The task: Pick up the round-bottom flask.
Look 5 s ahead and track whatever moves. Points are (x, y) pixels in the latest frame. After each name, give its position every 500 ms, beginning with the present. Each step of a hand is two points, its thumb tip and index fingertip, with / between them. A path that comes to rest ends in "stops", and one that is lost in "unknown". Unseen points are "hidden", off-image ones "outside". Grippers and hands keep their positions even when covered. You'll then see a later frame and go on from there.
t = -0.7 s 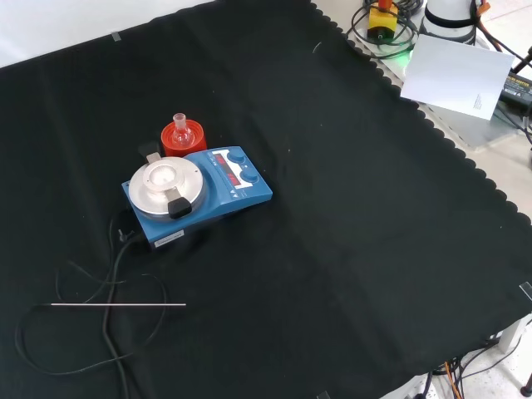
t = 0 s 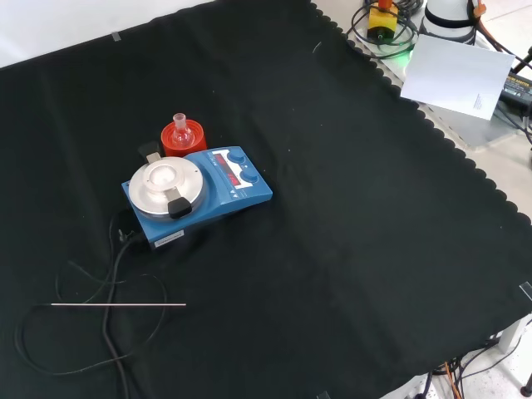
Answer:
white robot hand: outside outside outside (208, 32)/(168, 22) (209, 39)/(171, 31) (210, 66)/(173, 59) (211, 103)/(173, 97) (206, 114)/(165, 105) (202, 120)/(160, 109) (200, 123)/(160, 112) (197, 126)/(160, 116)

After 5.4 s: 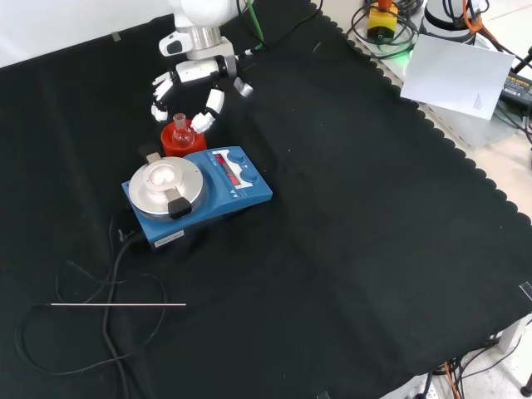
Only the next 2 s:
white robot hand: (195, 128)/(162, 117) (193, 127)/(170, 119) (191, 126)/(170, 119) (190, 126)/(170, 120) (185, 120)/(168, 113)

